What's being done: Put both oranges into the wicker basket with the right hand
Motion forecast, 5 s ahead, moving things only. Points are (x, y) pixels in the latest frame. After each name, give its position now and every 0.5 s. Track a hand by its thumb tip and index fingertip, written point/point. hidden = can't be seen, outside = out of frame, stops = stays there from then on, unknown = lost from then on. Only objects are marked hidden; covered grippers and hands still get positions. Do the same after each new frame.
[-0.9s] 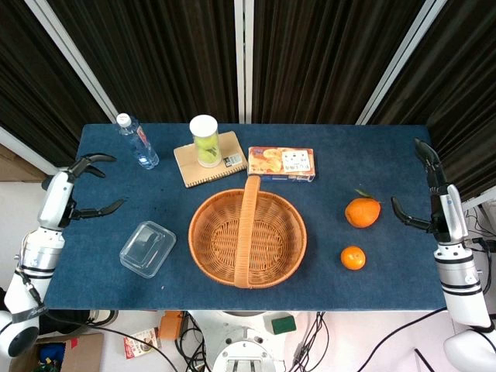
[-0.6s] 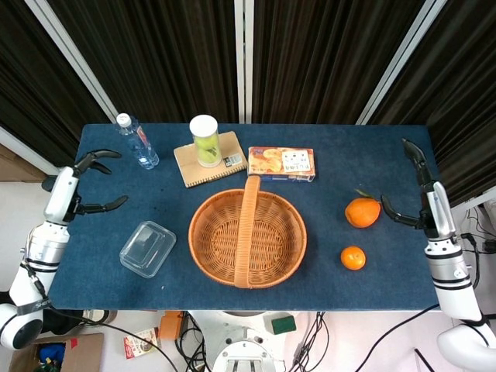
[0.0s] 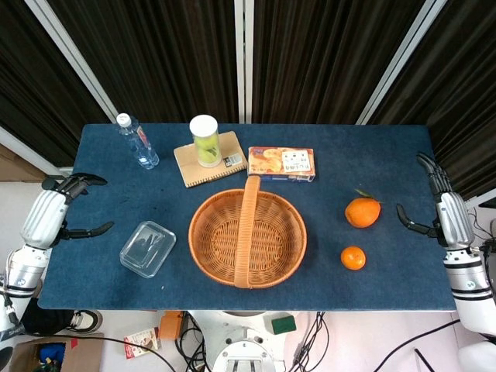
large orange with leaves: (363, 212) (363, 212) (362, 212) (361, 211) (349, 207) (309, 218) (257, 233) (229, 237) stops
left robot hand: (113, 223)/(107, 182) (85, 250)/(74, 211) (75, 261)/(62, 224) (74, 262)/(61, 224) (73, 262)/(61, 225) (70, 262)/(58, 225) (64, 262)/(50, 226) (58, 262)/(43, 225) (61, 263)/(46, 226) (66, 265)/(52, 227) (69, 266)/(56, 229)
right robot hand: (398, 205)/(417, 157) (399, 222)/(402, 180) (380, 227)/(376, 189) (364, 224)/(359, 193) (351, 222)/(346, 192) (314, 232)/(302, 201) (266, 245)/(252, 210) (244, 247)/(219, 214) (251, 252)/(224, 214) (315, 258)/(295, 212) (361, 267)/(346, 221)

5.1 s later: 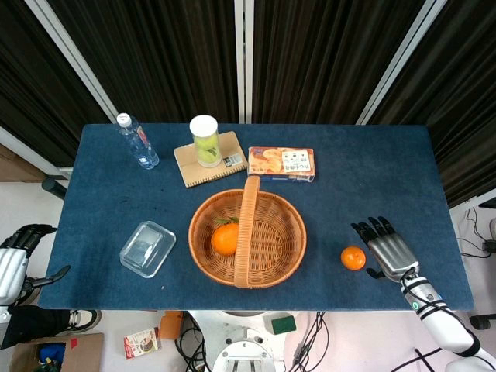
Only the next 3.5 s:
small orange: (353, 258) (353, 258) (352, 257) (328, 240) (284, 236) (271, 235) (275, 228) (273, 230)
left robot hand: (70, 266)/(57, 229) (67, 265)/(55, 229) (67, 265)/(55, 230) (67, 266)/(54, 230) (62, 267)/(48, 231) (60, 268)/(46, 232) (64, 269)/(50, 233) (67, 270)/(53, 234)
right robot hand: (367, 270)/(352, 225) (360, 273)/(344, 233) (356, 268)/(346, 243) (334, 253)/(322, 226) (292, 247)/(276, 221) (287, 248)/(267, 217) (354, 254)/(344, 208) (429, 267)/(439, 215)

